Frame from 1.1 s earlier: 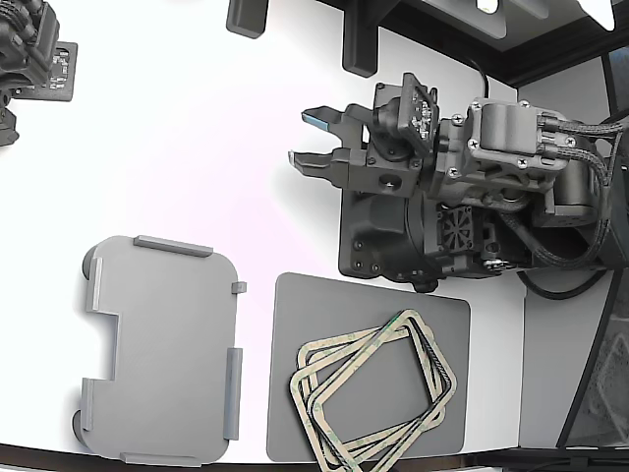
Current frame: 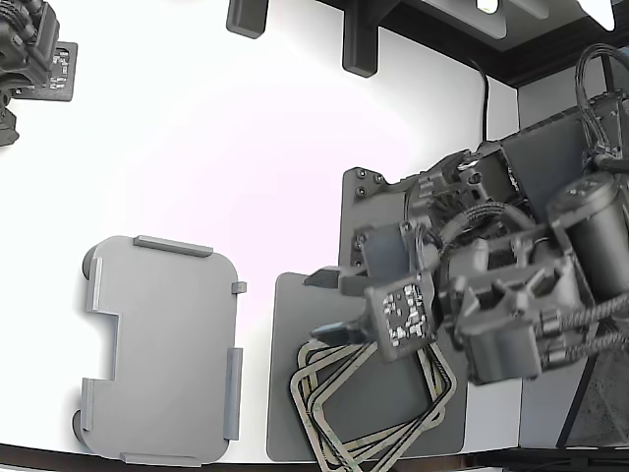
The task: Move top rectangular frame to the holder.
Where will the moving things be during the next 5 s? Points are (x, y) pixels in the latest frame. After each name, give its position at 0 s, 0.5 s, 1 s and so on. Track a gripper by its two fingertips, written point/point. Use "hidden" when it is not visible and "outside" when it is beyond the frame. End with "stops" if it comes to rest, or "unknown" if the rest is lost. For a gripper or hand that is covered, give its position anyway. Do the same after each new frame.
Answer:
beige rectangular frame: (383, 394) (383, 394) (383, 394) (383, 394) (383, 394) (383, 394) (383, 394) (383, 394) (383, 393) (326, 387) (254, 378)
black robot gripper: (312, 334)/(304, 282) (370, 389)/(360, 349) (371, 396)/(360, 360) (359, 393)/(348, 364) (348, 391)/(339, 368) (346, 386)/(338, 370) (343, 382)/(337, 372) (343, 381)/(337, 372) (342, 380)/(336, 372) (309, 360)/(304, 356) (267, 335)/(265, 337)

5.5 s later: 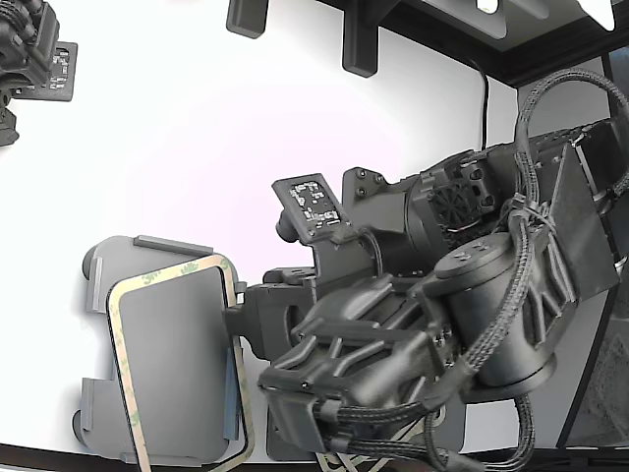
beige rectangular frame: (183, 370) (171, 363) (159, 355) (162, 352) (170, 350) (169, 350) (167, 353) stops
black robot gripper: (225, 311)/(225, 318) (218, 311)/(218, 318) (211, 311)/(211, 318) (216, 309)/(216, 316) (223, 307)/(223, 314) (222, 307)/(222, 314) (220, 308)/(220, 316) (218, 304)/(219, 326) (235, 265)/(235, 299) (281, 177)/(276, 217) (328, 88)/(317, 134)

